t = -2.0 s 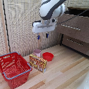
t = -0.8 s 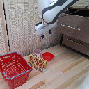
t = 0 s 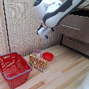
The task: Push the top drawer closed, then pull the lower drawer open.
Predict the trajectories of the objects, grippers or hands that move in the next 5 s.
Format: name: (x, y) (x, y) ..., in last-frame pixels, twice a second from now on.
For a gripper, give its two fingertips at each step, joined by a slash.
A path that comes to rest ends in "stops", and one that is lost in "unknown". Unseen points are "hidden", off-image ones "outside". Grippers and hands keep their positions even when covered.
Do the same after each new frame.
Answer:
brown fabric drawer with metal handle: (73, 26) (73, 26) (73, 26) (73, 26) (73, 26) (73, 26) (74, 26) (75, 26) (78, 24) (81, 22) (82, 22)
gripper: (53, 31)/(47, 37) (55, 30)/(50, 37) (57, 29)/(52, 37) (60, 28)/(56, 36) (65, 26)/(62, 35) (70, 24)/(68, 32) (71, 25)/(68, 33) (71, 25)/(70, 29) (77, 23)/(76, 25) (81, 22)/(80, 23) (83, 21)/(82, 22)

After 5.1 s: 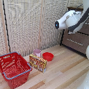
brown fabric drawer with metal handle: (76, 42) (76, 42) (76, 42) (76, 42) (76, 42) (76, 42) (76, 42) (76, 43) (74, 44) (73, 45) (72, 45)
gripper: (82, 21)/(82, 23) (80, 19)/(78, 25) (76, 22)/(74, 30) (75, 29)/(73, 37) (75, 36)/(73, 43) (78, 39)/(75, 45) (79, 40)/(76, 46) (78, 42)/(77, 45) (75, 43)/(75, 44) (70, 45)/(70, 46) (69, 45)/(68, 46)

